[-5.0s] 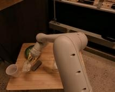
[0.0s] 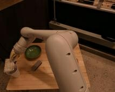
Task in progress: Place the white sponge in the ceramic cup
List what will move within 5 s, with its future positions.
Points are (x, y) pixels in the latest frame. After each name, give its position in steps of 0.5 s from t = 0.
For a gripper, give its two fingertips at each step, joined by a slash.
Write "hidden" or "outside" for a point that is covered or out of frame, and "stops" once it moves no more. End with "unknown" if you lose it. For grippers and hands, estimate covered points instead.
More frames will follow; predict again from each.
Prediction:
white sponge: (9, 66) (9, 66) (8, 66) (7, 66) (7, 66) (6, 66) (5, 66) (5, 66) (4, 66) (5, 65) (5, 63)
robot's right gripper: (10, 61)/(13, 62) (9, 61)/(12, 62) (8, 61)/(11, 61) (6, 63)/(9, 63) (4, 64)/(7, 64) (2, 66)/(6, 66) (1, 67)/(5, 67) (3, 64)/(7, 63) (4, 61)/(7, 61) (4, 60)/(7, 60) (4, 59)/(7, 58)

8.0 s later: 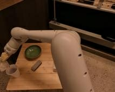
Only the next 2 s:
white sponge: (3, 65) (5, 65) (6, 65) (8, 65) (9, 65)
robot's right gripper: (1, 61)/(3, 59) (5, 61)/(7, 59) (7, 61)/(9, 59) (8, 62)/(10, 60) (8, 63)/(11, 60)

